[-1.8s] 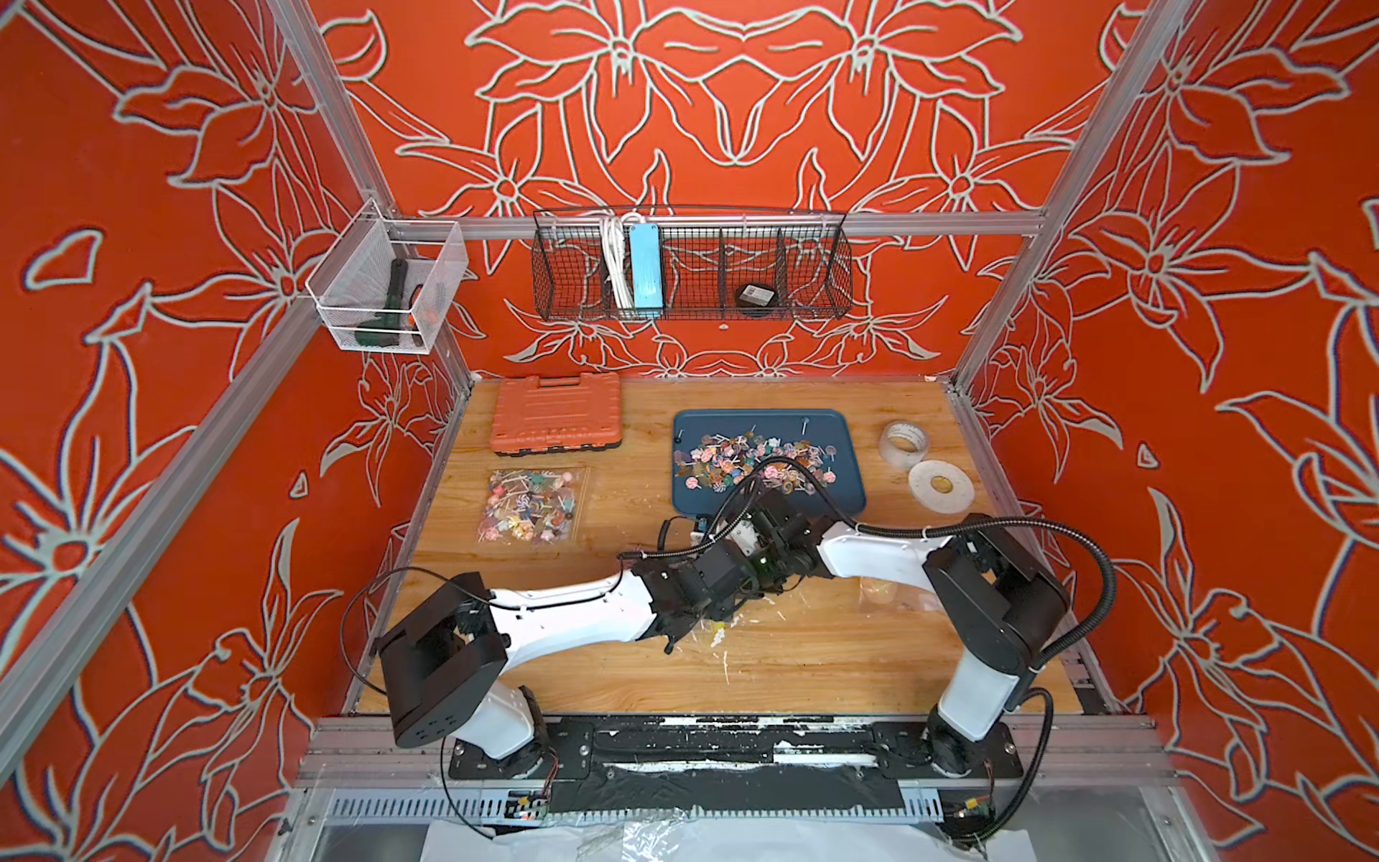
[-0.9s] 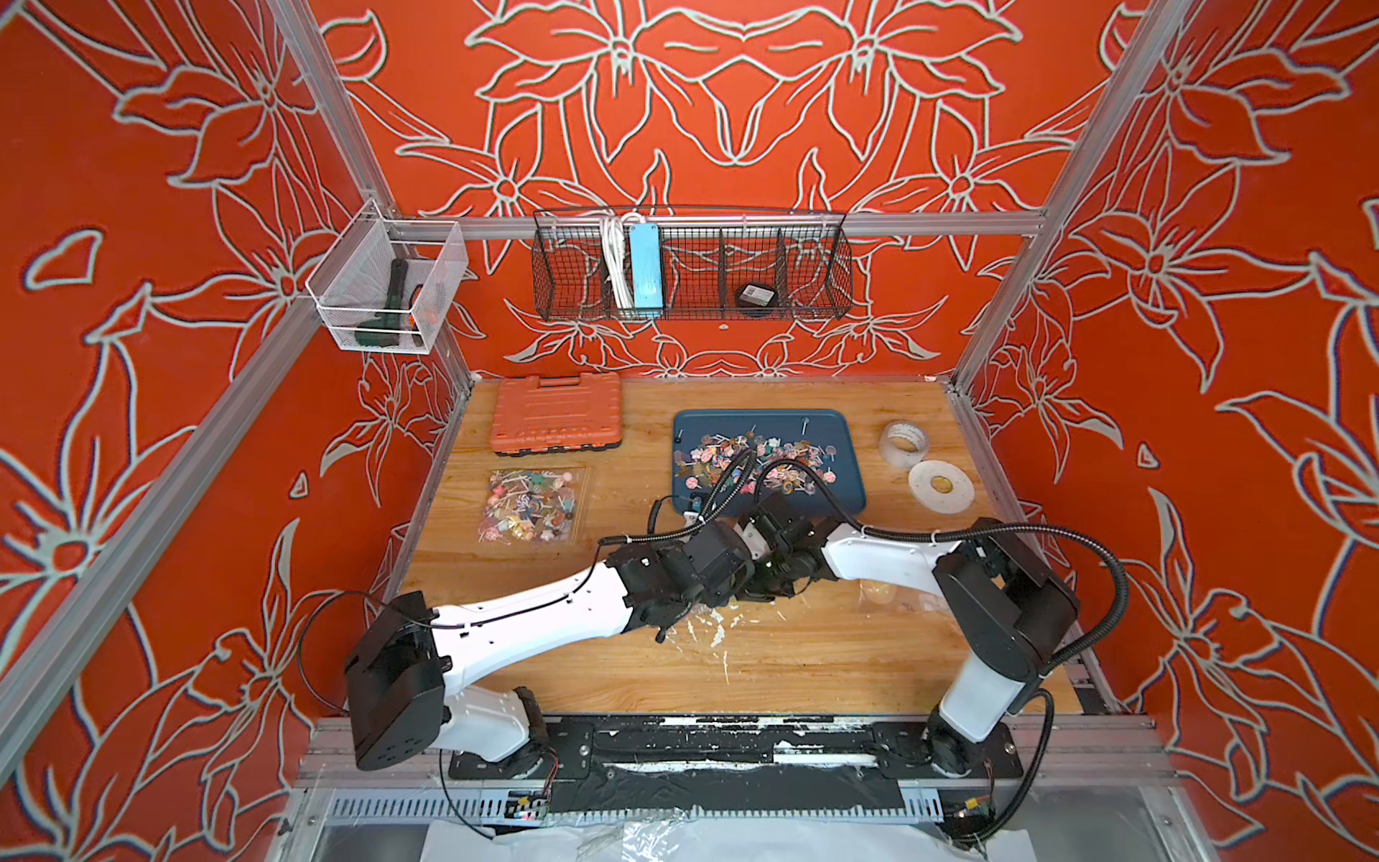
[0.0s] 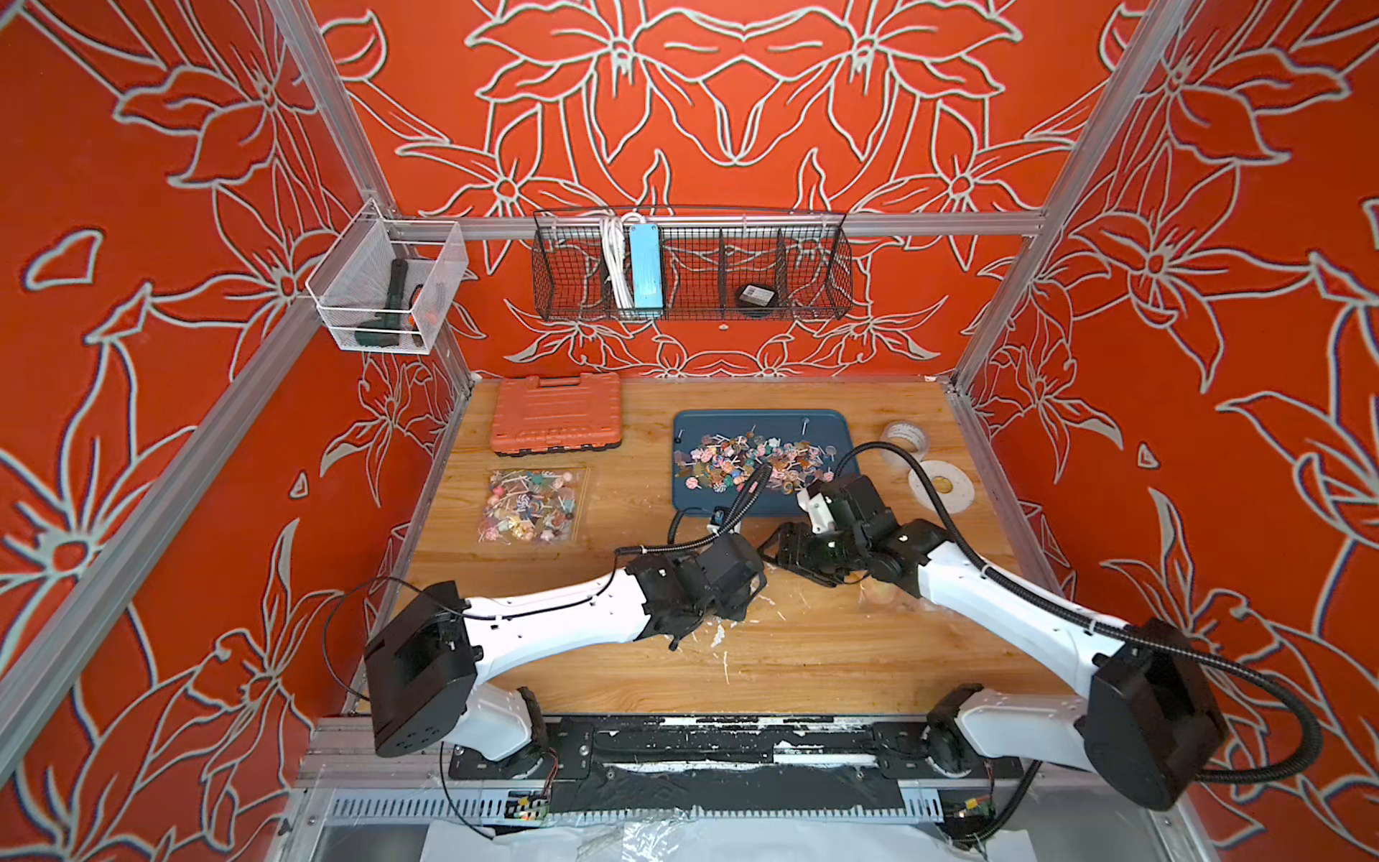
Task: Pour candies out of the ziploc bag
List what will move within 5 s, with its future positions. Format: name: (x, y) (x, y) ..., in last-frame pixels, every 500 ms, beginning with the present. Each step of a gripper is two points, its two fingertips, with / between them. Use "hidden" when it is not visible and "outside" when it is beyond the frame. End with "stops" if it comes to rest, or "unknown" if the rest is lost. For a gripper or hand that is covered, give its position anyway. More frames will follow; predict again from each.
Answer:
robot's left gripper: (733, 582)/(733, 582) (736, 583)/(736, 583) (720, 567)/(756, 575) (645, 557)/(681, 554) (626, 577)/(661, 572) (622, 580)/(656, 574) (610, 598)/(652, 588) (615, 601)/(654, 588) (627, 601)/(658, 591) (634, 601)/(654, 595) (644, 597)/(648, 596)
robot's right gripper: (758, 554)/(787, 567) (725, 550)/(746, 572) (716, 559)/(733, 577) (732, 604)/(743, 614) (725, 591)/(732, 597) (720, 582)/(720, 582) stops

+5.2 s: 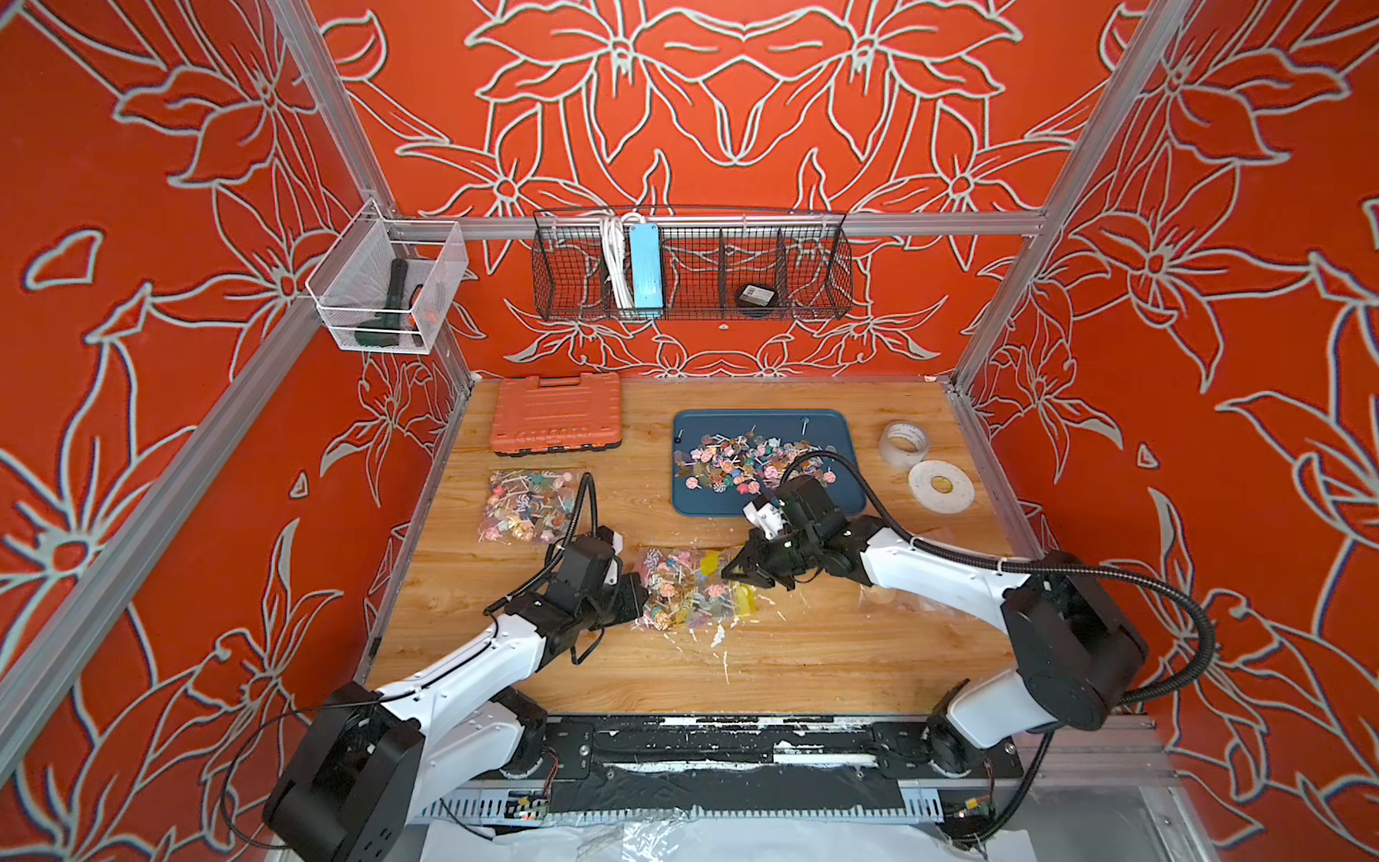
ziploc bag with yellow seal: (694, 588) (694, 588) (694, 588) (695, 588) (700, 586) (702, 586) (704, 586) (713, 560) (722, 526) (736, 490) (762, 450)
robot's left gripper: (647, 596)/(647, 596) (637, 597)/(654, 592) (643, 587)/(652, 584) (647, 588)/(647, 588) (651, 584)/(651, 584) (644, 592)/(663, 588) (657, 591)/(661, 589) (660, 581)/(660, 581) (665, 556)/(665, 556) (694, 495)/(694, 495) (726, 446)/(726, 446)
robot's right gripper: (724, 575)/(724, 575) (724, 575)/(724, 575) (724, 575)/(724, 575) (724, 576)/(725, 576) (722, 562)/(722, 562) (723, 564)/(723, 564) (723, 564)/(723, 564) (723, 558)/(723, 558) (719, 520)/(719, 520) (737, 451)/(738, 451) (760, 408)/(760, 408)

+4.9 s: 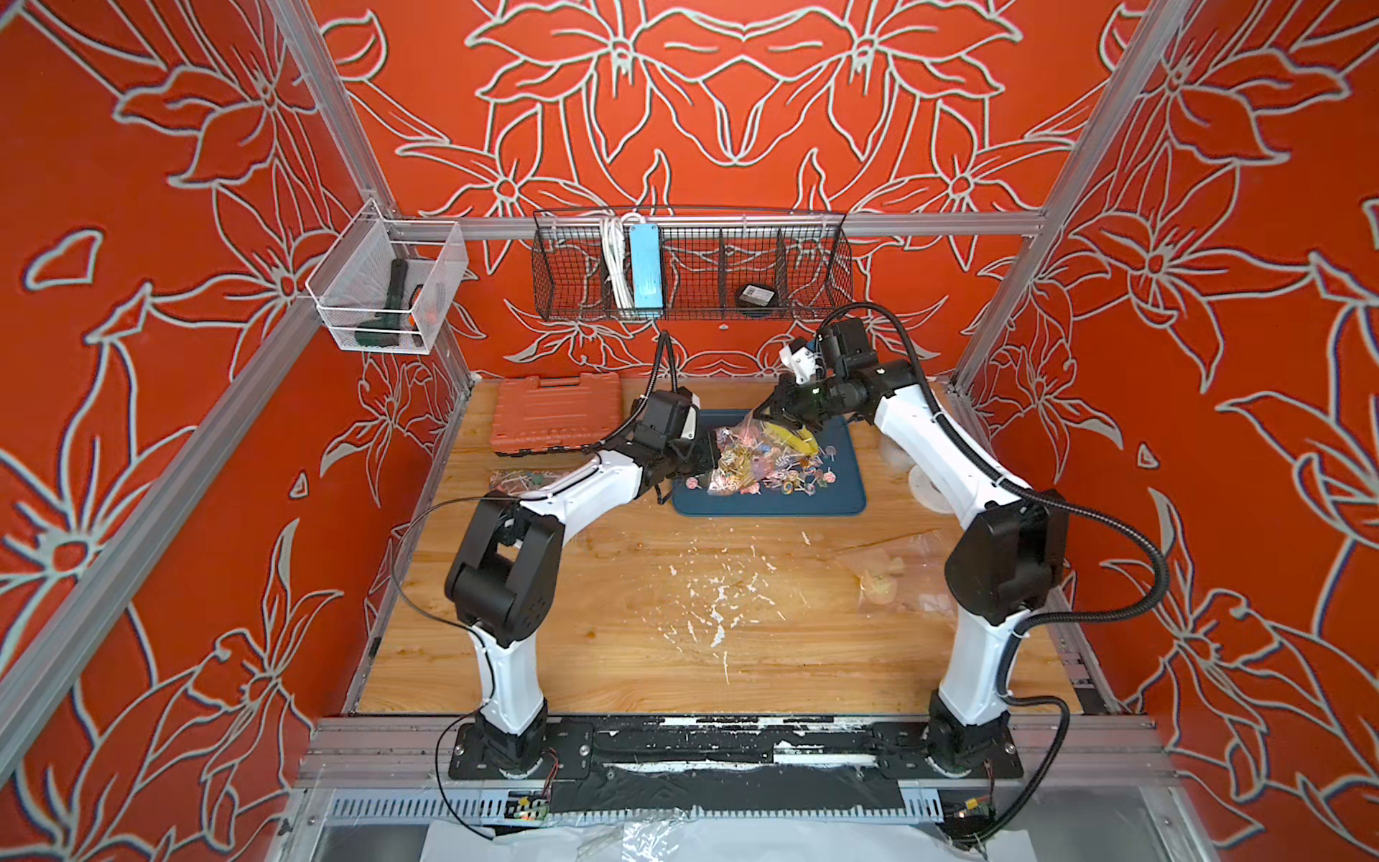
robot's left gripper: (721, 455)/(721, 455) (744, 428)/(744, 428) (754, 414)/(754, 414) (759, 409)/(759, 409) (763, 407)/(763, 407) (759, 411)/(759, 411) (748, 425)/(748, 425) (739, 416)/(739, 416) (734, 404)/(734, 404) stops
robot's right gripper: (755, 414)/(755, 414) (785, 406)/(786, 406) (800, 421)/(800, 421) (812, 425)/(812, 425) (815, 427)/(815, 427) (813, 431)/(813, 432) (808, 442)/(808, 442) (799, 435)/(799, 435) (792, 434)/(792, 434) (787, 437)/(787, 437) (777, 444)/(778, 444)

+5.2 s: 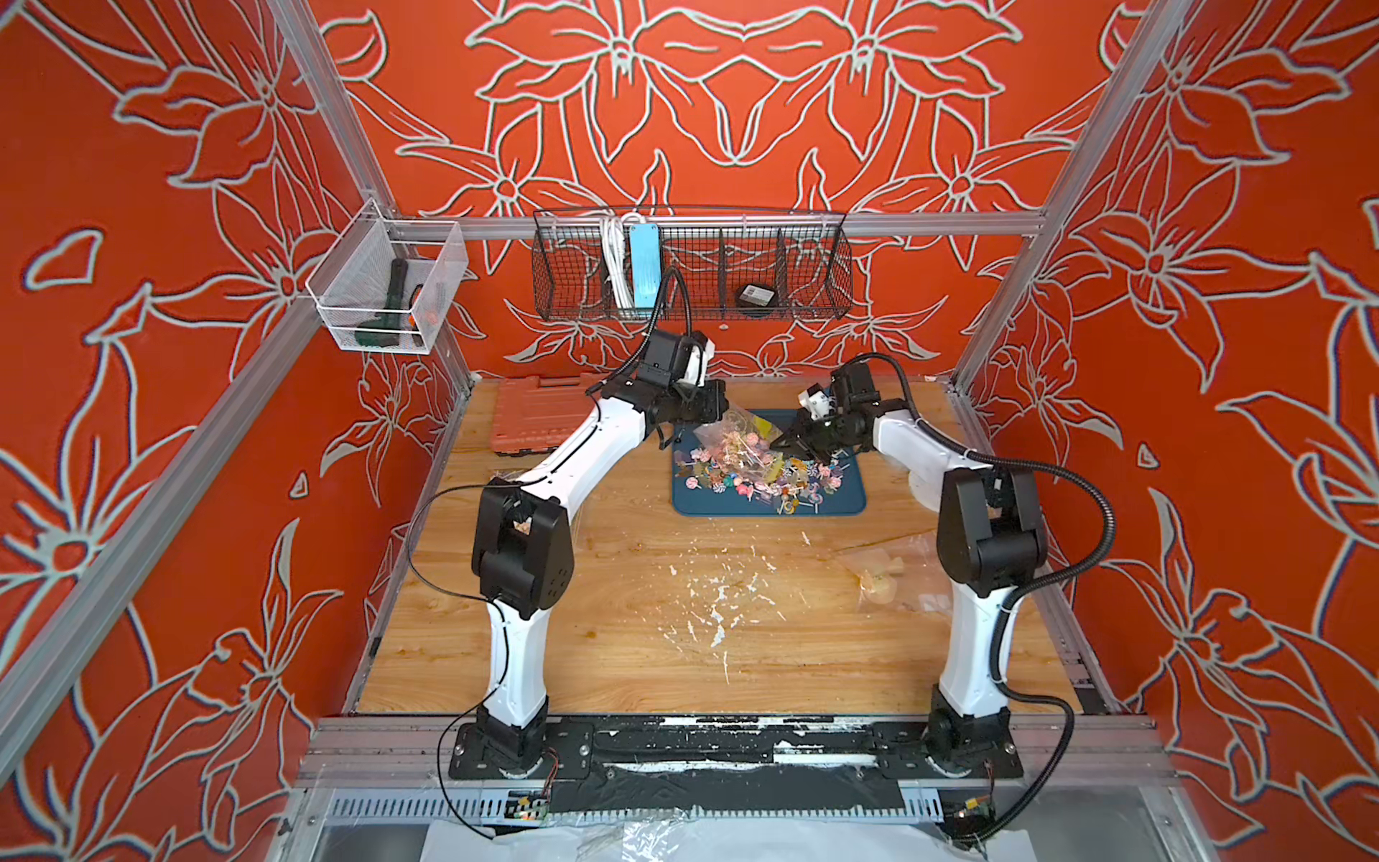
ziploc bag with yellow seal: (739, 444) (731, 447) (722, 451) (716, 453) (712, 450) (710, 439) (713, 433) (713, 433) (710, 433) stops
robot's left gripper: (727, 404)/(727, 404) (718, 404)/(718, 404) (711, 407)/(711, 407) (699, 411)/(699, 411) (697, 409)/(697, 409) (701, 392)/(701, 392) (708, 380)/(708, 380) stops
robot's right gripper: (772, 447)/(772, 447) (762, 449)/(762, 449) (753, 453)/(753, 453) (744, 457)/(744, 457) (739, 460)/(739, 460) (734, 442)/(734, 443) (743, 432)/(743, 432) (744, 431)/(745, 431) (741, 433)/(741, 433) (735, 435)/(735, 435) (726, 434)/(726, 434)

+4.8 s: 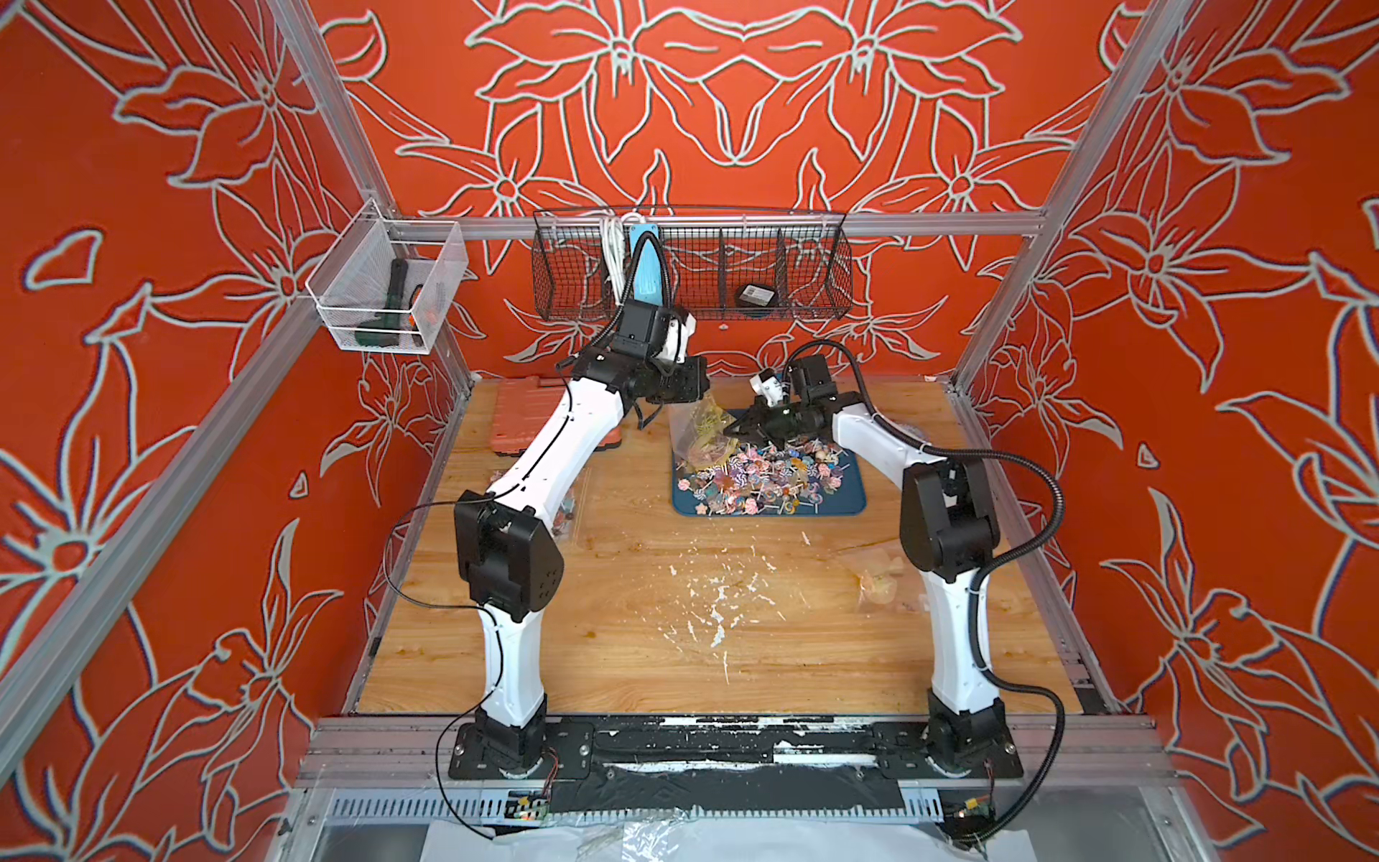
ziploc bag with yellow seal: (702, 433) (700, 433) (703, 420) (696, 430) (652, 452) (628, 465) (633, 450) (673, 441) (807, 485) (899, 497) (919, 528)
robot's left gripper: (708, 383)/(708, 383) (707, 382)/(707, 382) (686, 378)/(686, 378) (643, 421)/(643, 421) (602, 501)/(602, 501) (612, 524)/(612, 524) (618, 500)/(618, 500) (588, 491)/(625, 476) (591, 478)/(635, 465) (604, 481)/(645, 470) (604, 484)/(646, 475)
robot's right gripper: (727, 433)/(727, 434) (726, 433)/(726, 433) (727, 416)/(727, 416) (731, 423)/(732, 423) (654, 442)/(654, 442) (636, 451)/(636, 451) (644, 429)/(644, 429) (688, 431)/(689, 431) (845, 484)/(845, 484) (938, 489)/(938, 489) (944, 523)/(944, 523)

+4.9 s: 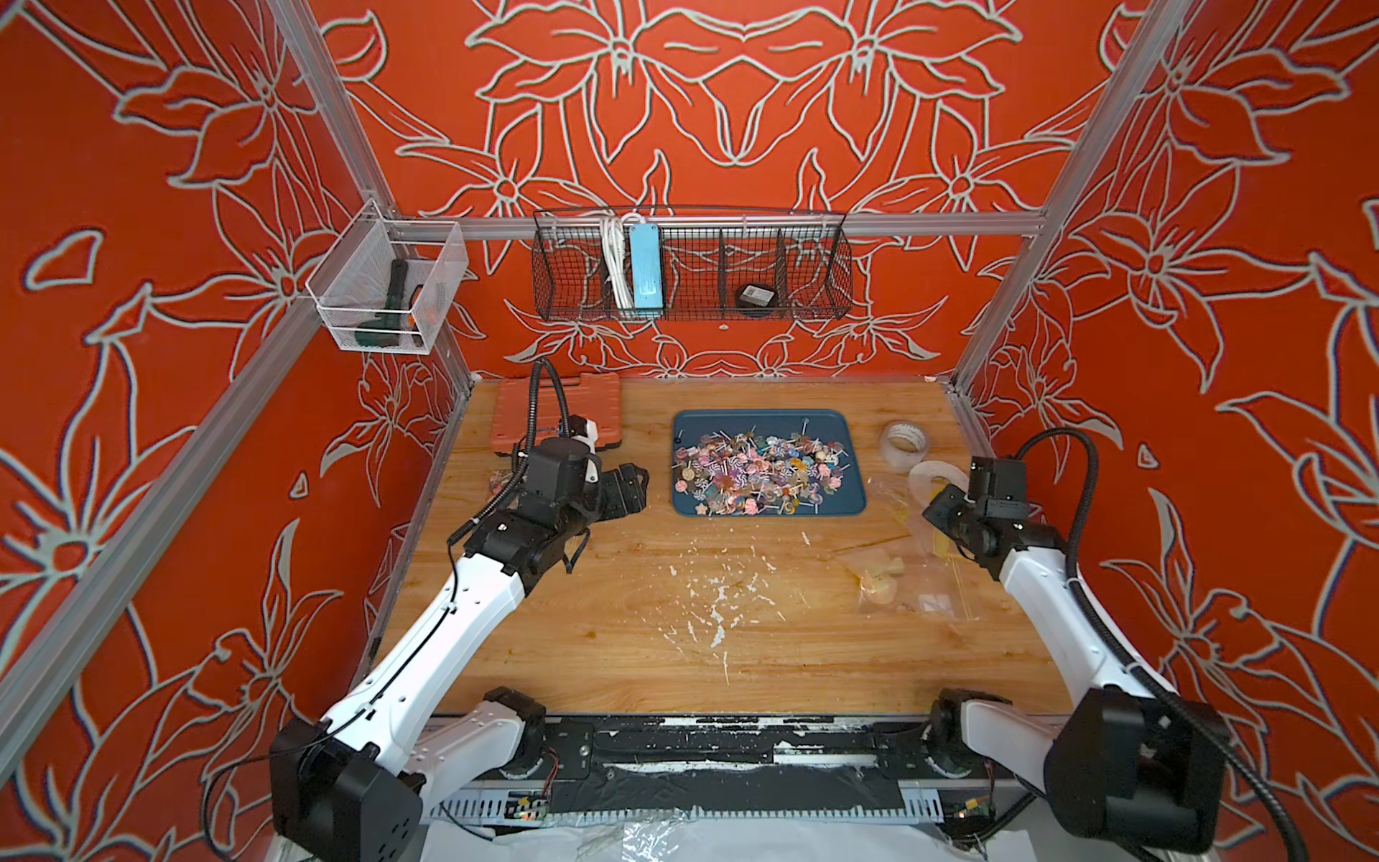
ziploc bag with yellow seal: (918, 524) (921, 540) (930, 546) (935, 550) (933, 557) stops
clear bag of colorful candies: (530, 506) (530, 506) (530, 506) (530, 506) (530, 506) (530, 506) (530, 506) (532, 508) (535, 510) (539, 513) (584, 560)
robot's left gripper: (605, 484)/(646, 475) (599, 485)/(646, 476) (571, 488)/(619, 474) (561, 509)/(591, 499) (566, 504)/(594, 498) (487, 460)/(517, 445) (495, 476)/(528, 460) (497, 475)/(530, 458) (506, 499)/(538, 482) (519, 514)/(552, 497) (567, 559)/(604, 544)
robot's right gripper: (947, 511)/(947, 511) (950, 530)/(965, 542) (951, 502)/(994, 537) (868, 472)/(898, 485) (838, 483)/(859, 490) (835, 487)/(854, 493) stops

